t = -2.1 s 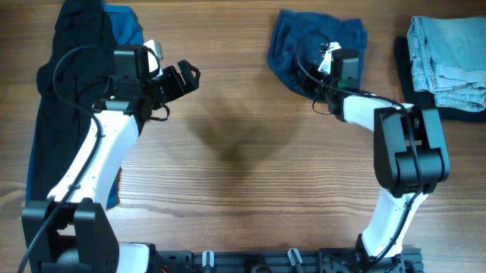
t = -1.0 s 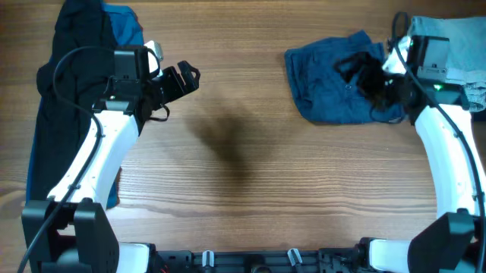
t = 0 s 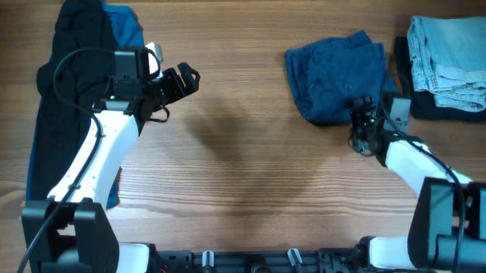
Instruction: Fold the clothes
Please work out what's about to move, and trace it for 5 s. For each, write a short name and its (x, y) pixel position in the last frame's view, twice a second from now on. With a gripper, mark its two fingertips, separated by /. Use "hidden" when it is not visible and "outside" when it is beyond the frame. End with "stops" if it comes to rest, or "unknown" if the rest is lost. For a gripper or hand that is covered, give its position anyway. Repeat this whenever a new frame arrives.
folded navy blue shorts: (337, 79) (335, 65) (340, 49) (348, 33) (371, 21) (414, 18) (458, 15) (459, 42) (456, 42) (452, 42) (449, 44)
robot's right gripper: (346, 102)/(353, 132) (347, 96)/(347, 97) (339, 97)/(339, 97) (357, 54)/(357, 54) outside outside outside (480, 41)/outside (453, 54)/(459, 81) (438, 57)/(438, 57) (396, 75)/(396, 75)

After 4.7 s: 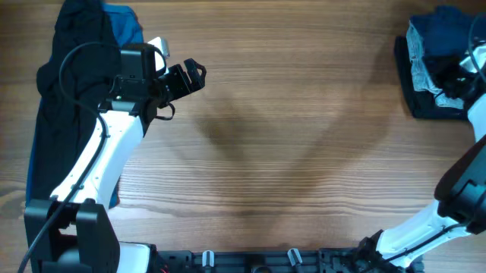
folded navy blue shorts: (450, 42) (448, 45) (446, 49) (446, 49) (446, 49) (446, 49) (449, 48) (448, 51) (447, 49) (447, 50) (445, 54)
robot's right gripper: (422, 59)/(422, 60) (389, 66)/(404, 81) (472, 55)/(481, 90) outside outside outside outside outside (478, 9)/outside (447, 47)/(479, 55) (449, 36)/(484, 45)

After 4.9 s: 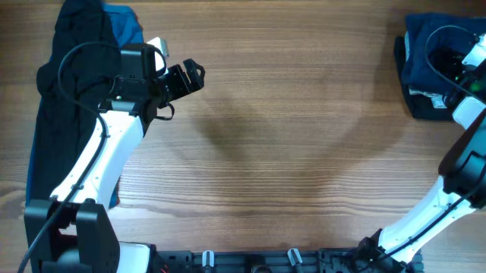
robot's right gripper: (443, 45)/(477, 55) (450, 30)/(484, 38) (432, 43)/(462, 54) outside (408, 59)/(453, 60) (376, 112)/(407, 128) (348, 135)/(399, 102) (340, 145)/(385, 127) (346, 141)/(385, 137) stops

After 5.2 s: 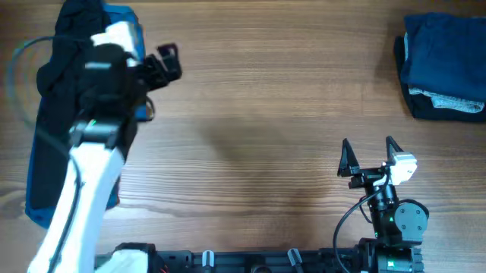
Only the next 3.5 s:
robot's left gripper: (140, 60)/(176, 48) (106, 99)/(145, 91) (116, 131)/(153, 128) (118, 140)/(156, 137) (124, 147)/(159, 142) stops

